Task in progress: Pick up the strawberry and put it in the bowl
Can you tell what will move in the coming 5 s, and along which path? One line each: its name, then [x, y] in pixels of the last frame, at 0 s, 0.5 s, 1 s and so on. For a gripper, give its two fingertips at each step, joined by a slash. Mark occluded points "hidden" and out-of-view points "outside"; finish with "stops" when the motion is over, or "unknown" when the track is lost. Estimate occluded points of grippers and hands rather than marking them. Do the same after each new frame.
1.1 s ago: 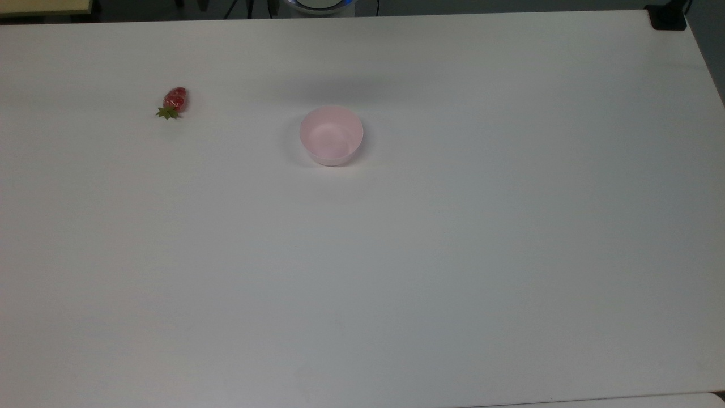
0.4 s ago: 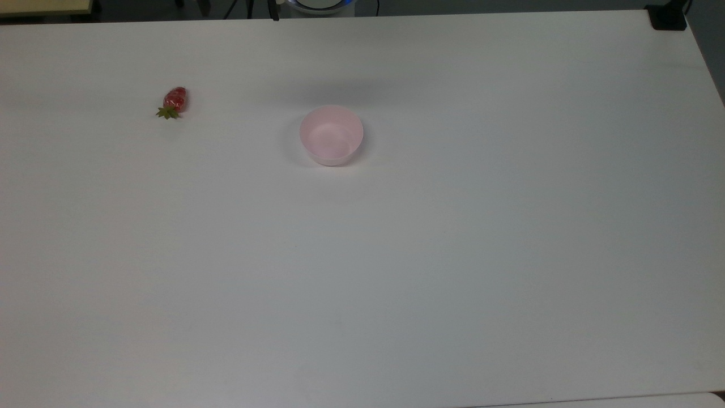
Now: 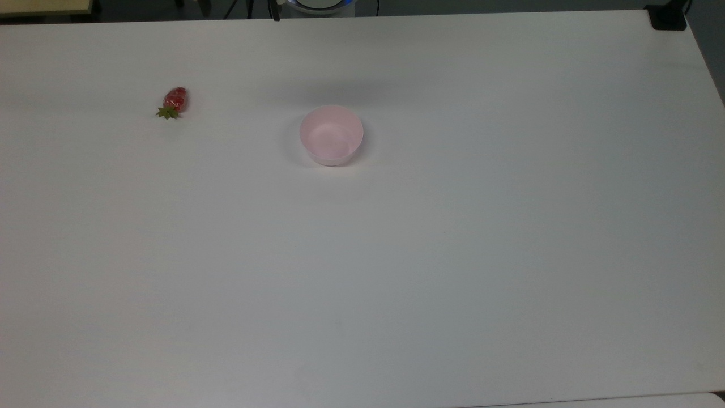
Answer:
red strawberry: [173, 103] [173, 103] [173, 103] [173, 103] [173, 103] [176, 104] [199, 103] [287, 115] [320, 136] [336, 142] [334, 143]
black robot gripper: [206, 16]/[276, 20] [157, 9]/[226, 9] [131, 55]/[191, 57] [145, 88]/[195, 93] [155, 96]/[197, 104] [168, 101]/[189, 106] [189, 98]/[211, 106] [277, 112]/[299, 120] [308, 131]/[334, 139] [287, 112]/[341, 129] [207, 20]/[271, 45]

